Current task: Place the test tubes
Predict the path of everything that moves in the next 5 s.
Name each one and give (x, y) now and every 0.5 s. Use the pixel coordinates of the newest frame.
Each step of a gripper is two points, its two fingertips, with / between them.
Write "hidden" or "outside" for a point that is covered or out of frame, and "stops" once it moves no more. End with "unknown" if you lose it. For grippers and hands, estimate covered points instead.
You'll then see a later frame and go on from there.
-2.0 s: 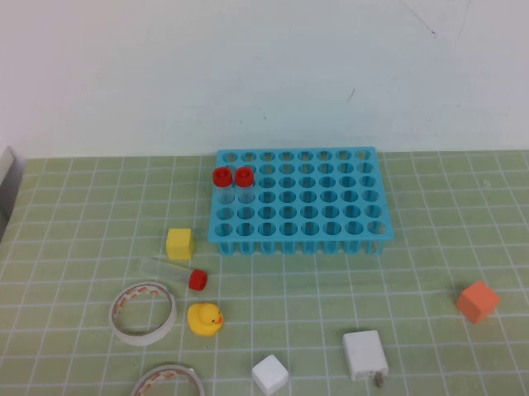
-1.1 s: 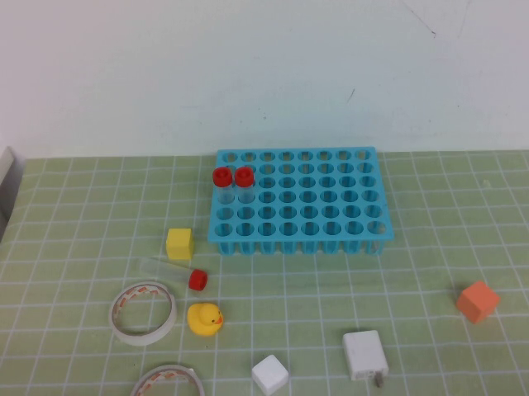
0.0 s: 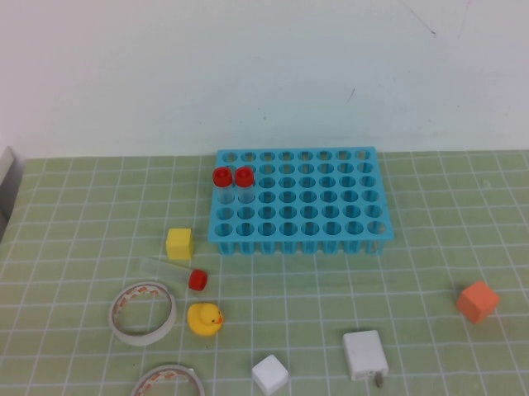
clear test tube with red cap: (174, 272) (174, 272) (174, 272) (174, 272) (174, 272) (174, 272) (174, 272) (174, 272) (174, 272) (181, 274) (217, 283)
left gripper: outside outside outside (86, 318)/(85, 303) (116, 302)/(118, 287) (140, 256)/(143, 243) (150, 242)/(154, 231) (157, 251)/(162, 242) (162, 262)/(168, 251) (158, 252)/(164, 240) (185, 272)/(194, 258)
right gripper: outside outside outside outside (486, 349)/(482, 333) (499, 368)/(492, 353) (515, 381)/(505, 366) (517, 381)/(506, 366) (513, 376)/(504, 360) (510, 375)/(500, 359) (507, 374)/(497, 358)

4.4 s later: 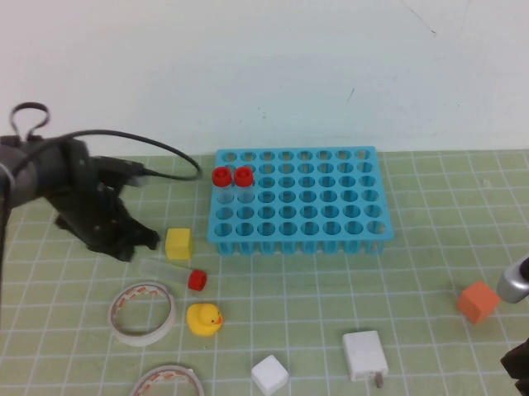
clear test tube with red cap: (174, 272) (209, 281) (245, 290) (281, 299) (305, 314) (329, 328) (338, 333) (338, 333) (337, 328) (336, 320) (334, 312)
left gripper: (152, 248)/(158, 237) (180, 268)/(188, 254) (207, 288)/(218, 271) (235, 309)/(249, 289) (232, 247)/(247, 223) (229, 185)/(245, 158) (176, 184)/(174, 168) (130, 263)/(120, 255) (125, 310)/(116, 301) (127, 317)/(118, 308) (130, 324)/(121, 315)
right gripper: (511, 375)/(501, 360) (507, 374)/(498, 359) (504, 373)/(494, 357) (500, 372)/(491, 356) (417, 351)/(412, 335) (333, 330)/(333, 314) (281, 330)/(301, 327) (281, 335)/(317, 344) (292, 330)/(325, 340) (295, 321)/(322, 331) (298, 311)/(319, 323)

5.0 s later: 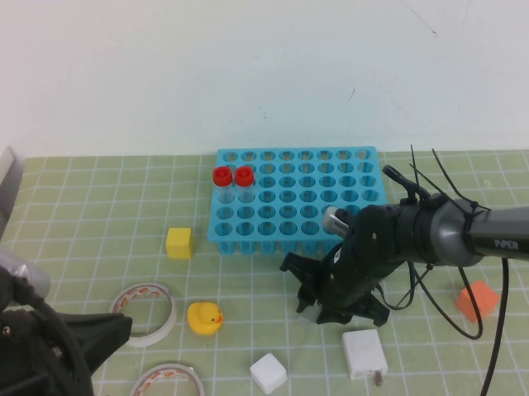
clear test tube with red cap: (334, 312) (300, 254) (267, 196) (222, 169) (155, 218) (125, 247) (109, 264) (109, 257) (115, 216) (177, 191) (226, 169)
left gripper: (130, 324)/(121, 315) (130, 282)/(99, 277) (130, 240)/(78, 240) (130, 205)/(58, 207) (138, 218)/(73, 212) (144, 220)/(81, 219) (137, 224)/(75, 231) (137, 219)/(81, 220) (140, 179)/(89, 174) (201, 161)/(164, 152) (251, 145)/(223, 133)
right gripper: (298, 311)/(319, 323) (278, 269)/(300, 270) (258, 228)/(281, 217) (225, 221)/(248, 200) (156, 262)/(183, 241) (131, 288)/(158, 266) (118, 304)/(144, 282) (119, 288)/(155, 254) (120, 226)/(193, 143) outside outside

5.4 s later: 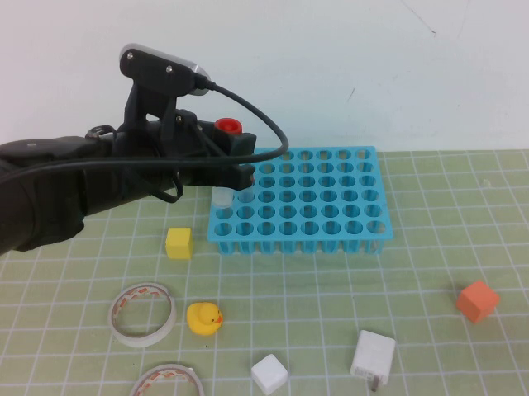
clear test tube with red cap: (225, 163) (225, 163) (198, 185) (172, 208) (163, 201) (224, 136) (261, 156) (266, 168) (267, 176) (265, 182) (266, 191)
left gripper: (253, 140)/(222, 127) (253, 140)/(222, 127) (230, 159)/(201, 147) (207, 177)/(181, 167) (198, 169)/(174, 161) (246, 111)/(220, 106) (282, 131)/(256, 129) (287, 144)/(261, 142) (285, 153)/(262, 151) (284, 160)/(259, 157) (287, 161)/(254, 157)

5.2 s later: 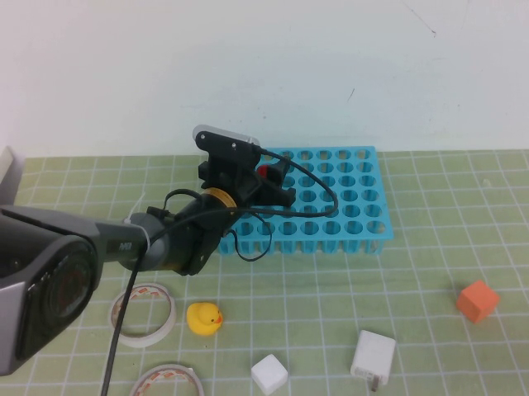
left gripper: (288, 162)/(252, 157) (274, 84)/(236, 79) outside outside outside outside outside outside outside outside outside

